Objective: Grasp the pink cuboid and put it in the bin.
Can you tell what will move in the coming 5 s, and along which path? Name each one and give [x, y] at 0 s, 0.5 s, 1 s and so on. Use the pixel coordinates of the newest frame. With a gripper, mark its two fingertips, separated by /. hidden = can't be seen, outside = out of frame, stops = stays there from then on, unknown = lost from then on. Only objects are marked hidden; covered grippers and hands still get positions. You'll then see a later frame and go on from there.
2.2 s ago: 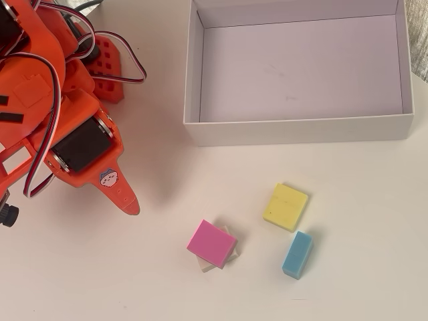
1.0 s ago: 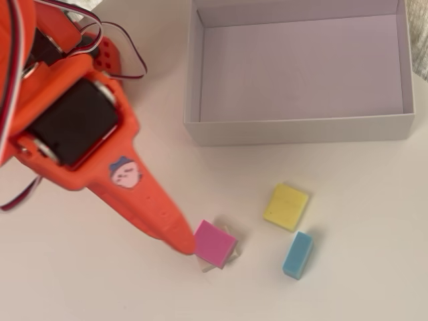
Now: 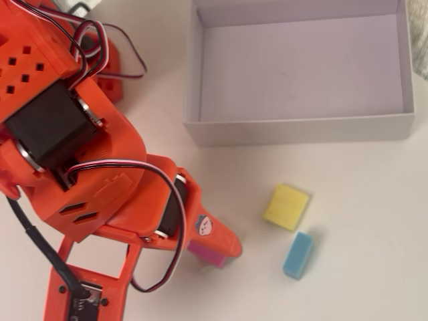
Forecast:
pink cuboid: [212, 244] [212, 244] [212, 244] [212, 244] [212, 244] [212, 244] [222, 265] [282, 158] [340, 24] hidden hidden
gripper: [159, 233]/[222, 252] [176, 232]/[231, 247] [186, 229]/[231, 241] [188, 233]/[226, 243] [190, 232]/[219, 240] [191, 233]/[215, 240] [197, 243]/[221, 250] [260, 223]/[289, 222] [268, 34]/[293, 17] [242, 69]/[313, 21] [345, 144]/[416, 72]

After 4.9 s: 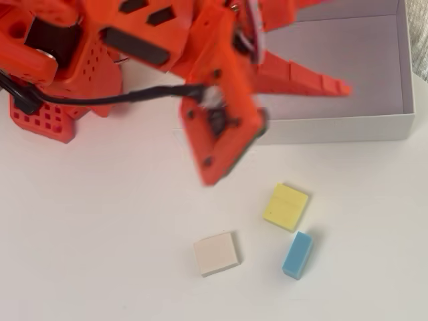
gripper: [352, 111]/outside [182, 252]/[213, 265] [139, 212]/[145, 218] [136, 206]/[136, 206] stops

